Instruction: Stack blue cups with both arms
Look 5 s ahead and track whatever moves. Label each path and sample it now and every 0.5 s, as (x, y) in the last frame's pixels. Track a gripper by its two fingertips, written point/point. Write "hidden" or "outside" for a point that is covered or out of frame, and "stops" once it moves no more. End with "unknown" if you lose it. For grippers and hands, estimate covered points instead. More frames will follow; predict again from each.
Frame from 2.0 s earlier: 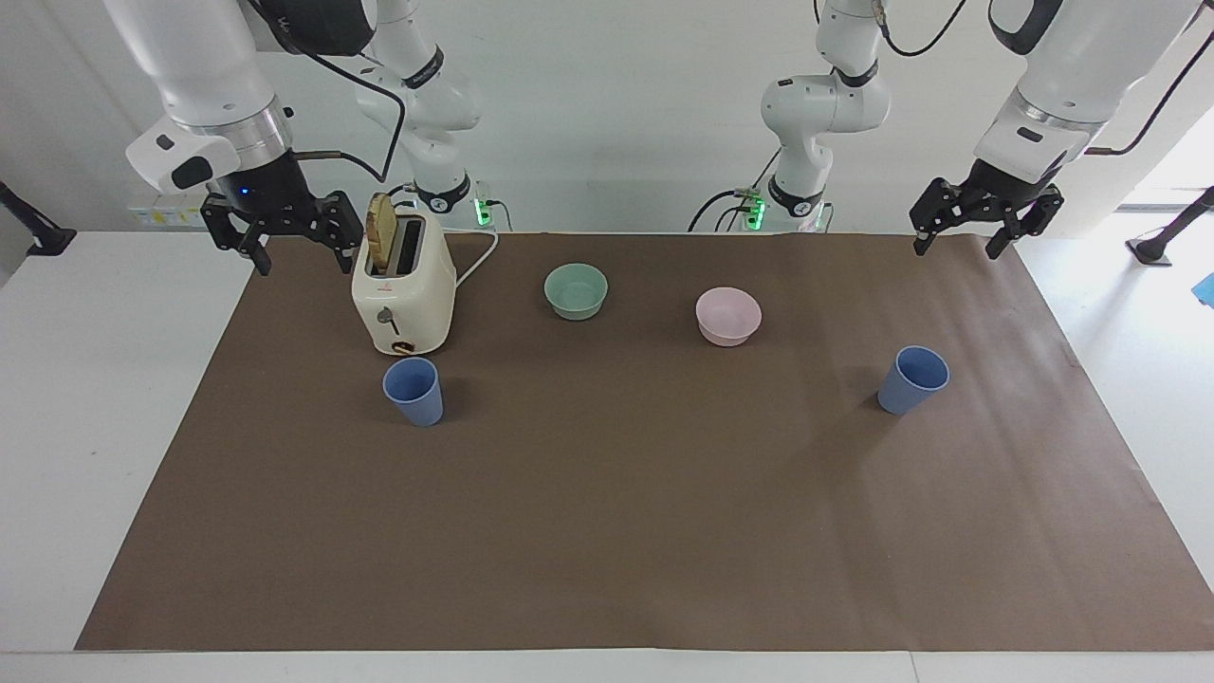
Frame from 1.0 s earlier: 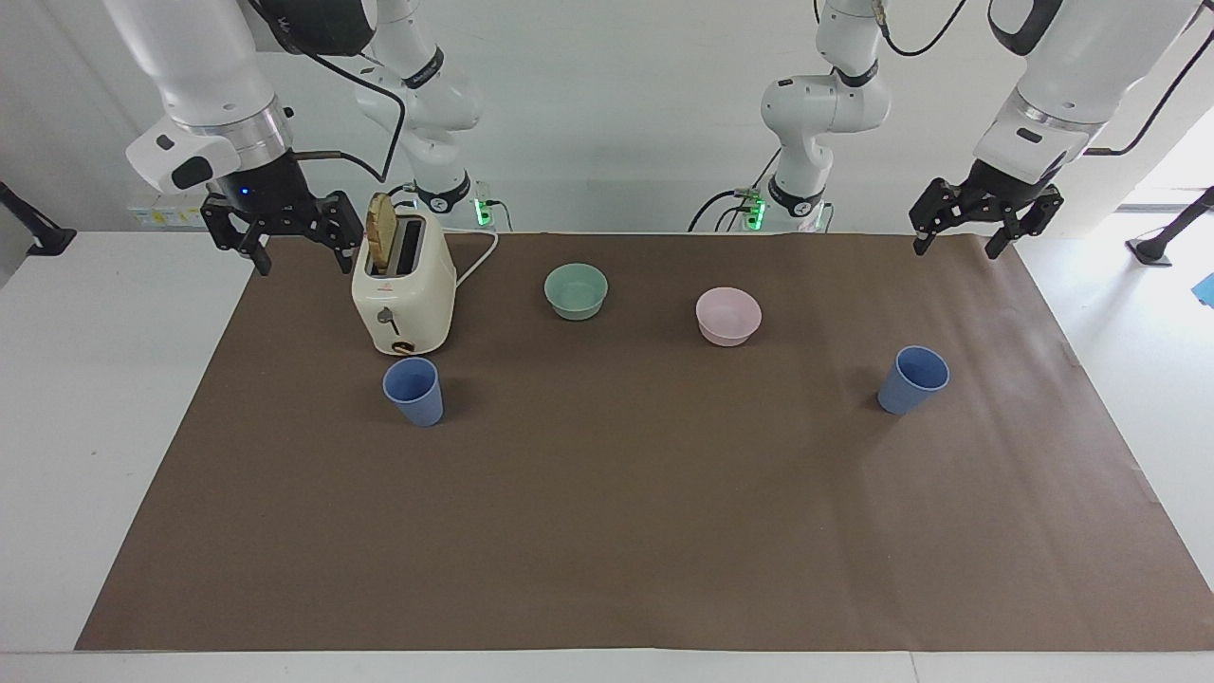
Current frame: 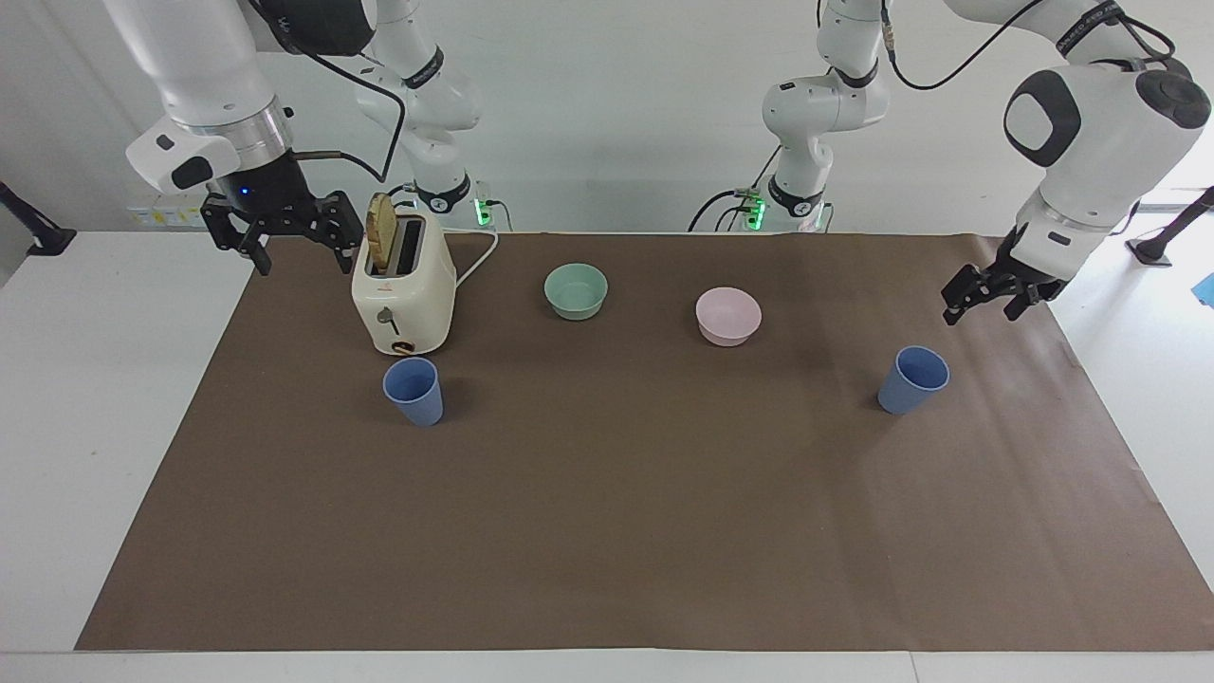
blue cup: (912, 379) (912, 379) (912, 379) (913, 380) (918, 389) (839, 390) (700, 386) (658, 393) stops
robot's left gripper: (952, 322)/(1009, 316) (942, 371)/(993, 363) (918, 381)/(963, 375) (936, 385)/(939, 384) (932, 390)/(934, 389) (787, 380)/(788, 379) (699, 389)/(702, 389) (678, 391)/(680, 391) (665, 395)/(689, 390) (710, 397)/(759, 381) (807, 368)/(863, 358)
robot's right gripper: (270, 270)/(345, 268) (270, 270)/(345, 268) (270, 270)/(345, 268) (270, 270)/(345, 268) (270, 270)/(345, 268) (270, 270)/(345, 268) (270, 270)/(345, 268) (270, 270)/(345, 268) (270, 270)/(345, 268) (270, 270)/(345, 268) (301, 303)/(371, 298)

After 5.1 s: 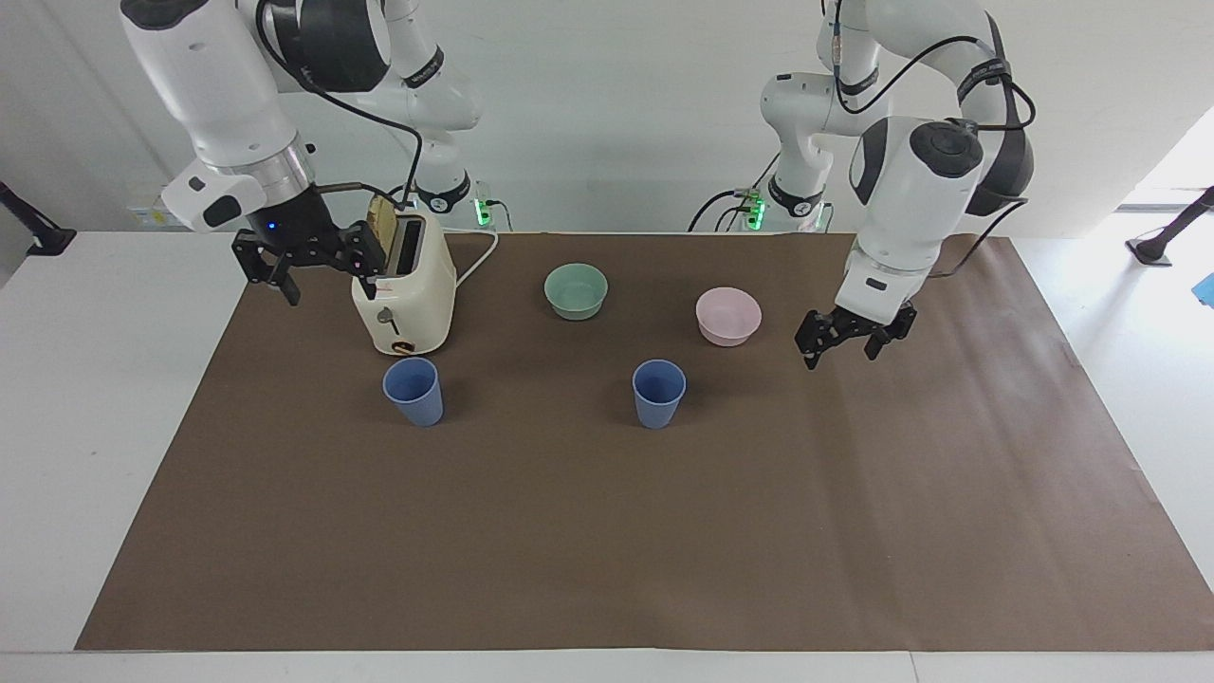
blue cup: (413, 391) (413, 391) (413, 391) (413, 389) (412, 387) (412, 387) (412, 387) (412, 387) (415, 392) (484, 360) (573, 332)
robot's left gripper: (833, 361)/(890, 353) (894, 317)/(957, 320) (916, 251)/(984, 255) (914, 237)/(983, 241) (916, 237)/(985, 242) (916, 238)/(986, 242) (926, 238)/(995, 242) stops
robot's right gripper: (311, 319)/(379, 314) (341, 383)/(401, 378) (355, 405)/(410, 401) (359, 403)/(413, 399) (348, 393)/(405, 389) (351, 381)/(408, 377) (352, 384)/(407, 380) (373, 401)/(406, 396) (393, 393)/(396, 393) (473, 349)/(476, 348) (581, 324)/(584, 323)

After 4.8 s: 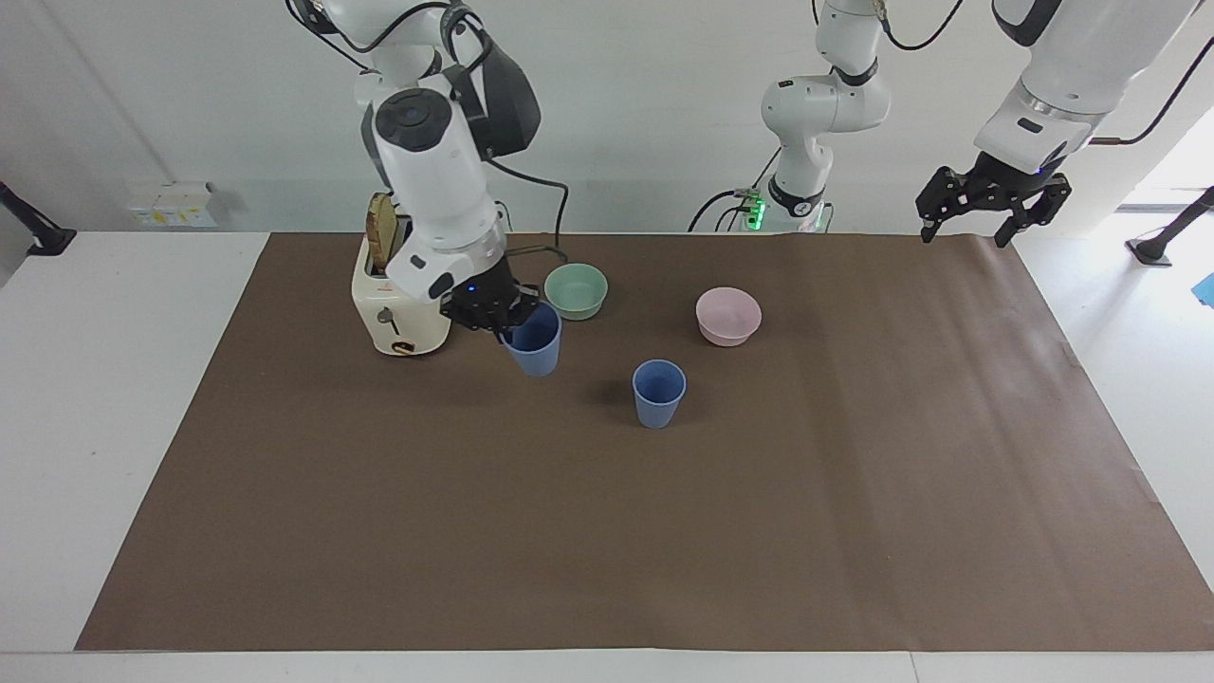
blue cup: (531, 338) (628, 325) (655, 338) (656, 349) (655, 351) (655, 360) (662, 377) stops
robot's right gripper: (546, 328)/(549, 328) (604, 326)/(608, 326) (626, 341)/(629, 340) (628, 353)/(631, 353) (626, 358)/(629, 357) (626, 365)/(629, 364) (618, 372)/(636, 368) (594, 378)/(649, 364) (498, 386)/(561, 379) (389, 347)/(459, 346) (378, 283)/(450, 286)

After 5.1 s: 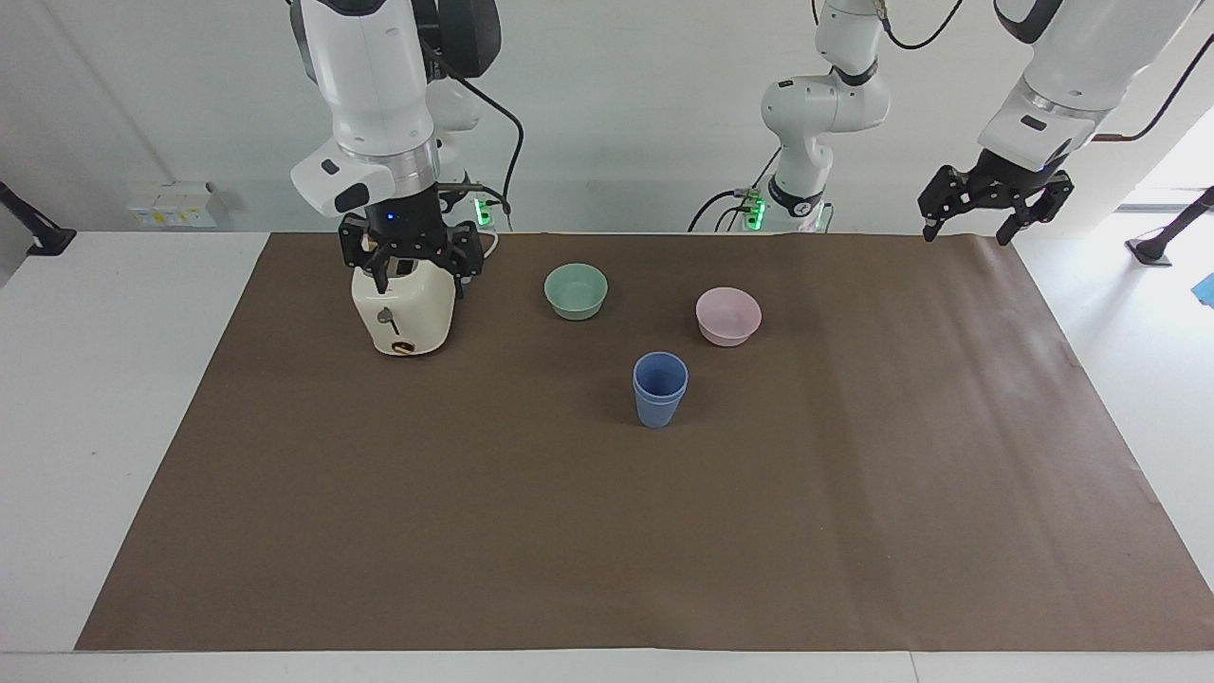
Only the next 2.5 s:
robot's right gripper: (362, 287)/(434, 288) (358, 289)/(429, 290) (361, 290)/(432, 290) (349, 293)/(420, 294) (305, 279)/(379, 284) (263, 278)/(335, 282)

